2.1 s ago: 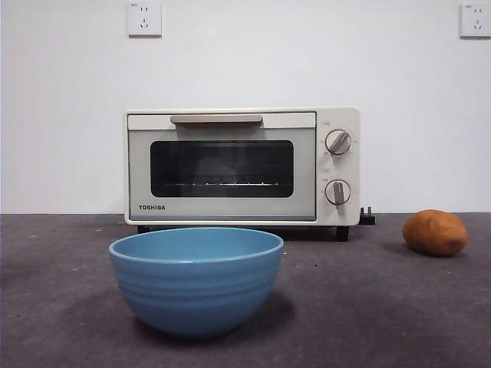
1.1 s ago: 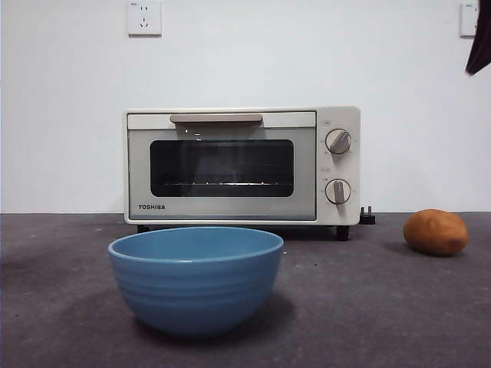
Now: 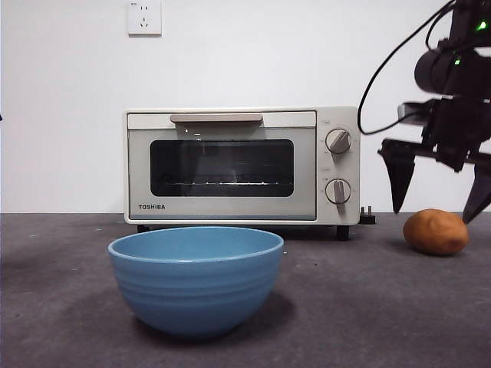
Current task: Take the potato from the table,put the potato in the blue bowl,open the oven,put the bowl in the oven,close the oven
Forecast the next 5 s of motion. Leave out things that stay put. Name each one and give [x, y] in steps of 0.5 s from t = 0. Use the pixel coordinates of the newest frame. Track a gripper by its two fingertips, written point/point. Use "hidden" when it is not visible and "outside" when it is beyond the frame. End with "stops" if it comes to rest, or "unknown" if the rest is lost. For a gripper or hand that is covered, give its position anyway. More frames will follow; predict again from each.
orange-brown potato: [435, 232] [435, 231] [446, 180] [366, 93] [198, 86] [203, 196] [206, 240] [209, 265] stops
left gripper: [1, 120]/[2, 118] [1, 120]/[2, 118] [1, 120]/[2, 118] [1, 120]/[2, 118] outside outside outside outside [66, 66]/[70, 63] [175, 80]/[178, 77] [186, 107]/[191, 105]
right gripper: [396, 213]/[465, 223] [415, 233]/[466, 232] [421, 178]/[481, 178] [342, 84]/[411, 90] [171, 74]/[252, 97] [174, 199]/[250, 200] [169, 218]/[251, 224] [155, 139]/[248, 184] [271, 8]/[294, 24] [416, 51]/[420, 53] [461, 52]/[466, 54]

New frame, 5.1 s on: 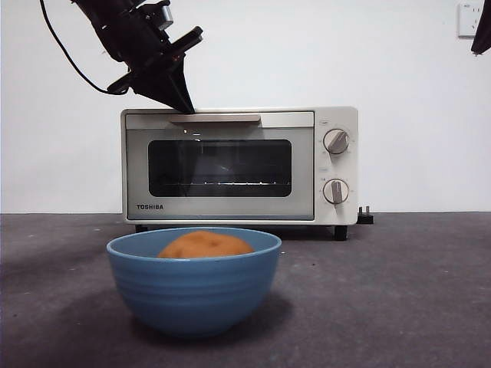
orange-brown potato: [207, 265] [207, 265] [207, 265] [207, 265] [207, 265] [207, 265] [207, 265] [207, 265] [201, 264] [201, 171] [201, 130]
blue bowl: [196, 281] [196, 281] [196, 281] [196, 281] [196, 281] [196, 281] [196, 281] [196, 281] [199, 280] [202, 181] [200, 137]
oven door with glass window: [220, 166] [220, 166] [219, 169] [214, 186] [209, 225] stops
left gripper: [189, 114]/[194, 113] [197, 117]/[201, 114] [200, 123]/[205, 121] [178, 167]/[183, 164] [140, 216]/[146, 214] [83, 104]/[90, 100] [15, 38]/[23, 32] outside outside outside outside
right gripper: [473, 52]/[479, 54] outside outside outside outside outside [374, 116]/[396, 132] [263, 232]/[309, 256] [265, 265]/[303, 289] [264, 179]/[276, 194] [250, 138]/[252, 147]

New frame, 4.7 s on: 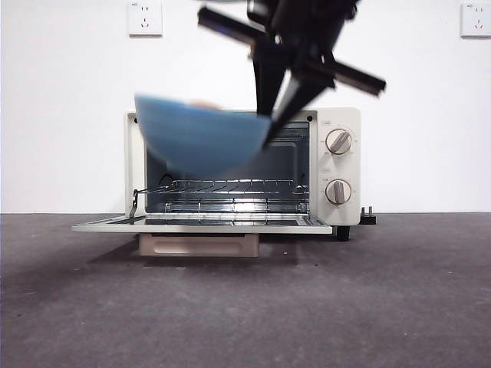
orange-brown potato: [202, 128] [201, 132] [227, 159] [252, 158] hidden hidden hidden hidden hidden hidden hidden
blue bowl: [203, 136] [199, 138] [223, 165] [249, 164] [257, 166] stops
left gripper: outside outside outside outside outside outside outside [27, 108]/[38, 104] [34, 160]/[43, 156] [46, 224]/[54, 220] [61, 251]/[67, 246]
right gripper: [262, 138]/[264, 149] [243, 139]/[245, 147] [257, 165]/[263, 174] [277, 164]/[283, 171] [279, 158]/[293, 170] [279, 122]/[302, 132] [286, 50]/[314, 52] outside outside outside outside

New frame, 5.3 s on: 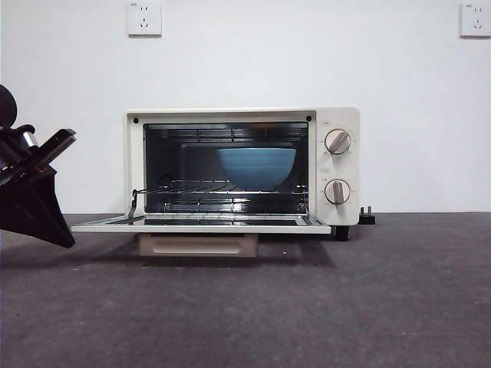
oven door with glass window: [209, 225] [209, 225] [210, 223] [213, 196] [217, 175] [222, 166] stops
left gripper: [68, 248]/[74, 243] [69, 247]/[75, 243] [78, 252]/[83, 248] [96, 202]/[100, 198] [118, 140]/[121, 137] [137, 85]/[140, 83] outside outside outside outside outside

